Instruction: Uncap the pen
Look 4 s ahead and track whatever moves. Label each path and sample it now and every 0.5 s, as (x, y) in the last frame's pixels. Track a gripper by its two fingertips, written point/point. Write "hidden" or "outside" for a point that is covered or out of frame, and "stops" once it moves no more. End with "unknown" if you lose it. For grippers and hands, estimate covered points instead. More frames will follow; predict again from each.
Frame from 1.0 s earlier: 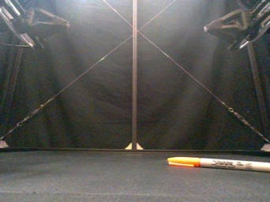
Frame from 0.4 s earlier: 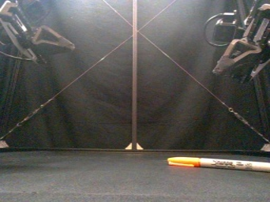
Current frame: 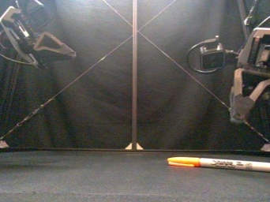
Sharpie marker with orange cap: (226, 164) (226, 164) (223, 164) (186, 133) (150, 102) (131, 88) (122, 82) (118, 81) (118, 81)
robot's left gripper: (66, 52)/(66, 52) (66, 52)/(66, 52) (65, 53)/(65, 53) (65, 54)/(65, 54) (77, 59)/(73, 42) (88, 70)/(87, 51) (96, 77)/(97, 58) (97, 78)/(98, 64) (97, 74)/(98, 68)
robot's right gripper: (227, 102)/(224, 111) (225, 129)/(219, 142) (226, 142)/(221, 150) (220, 146)/(218, 149) (161, 94)/(161, 97) (143, 81)/(143, 83) (133, 78)/(133, 80) (131, 76)/(131, 78) (135, 77)/(134, 79)

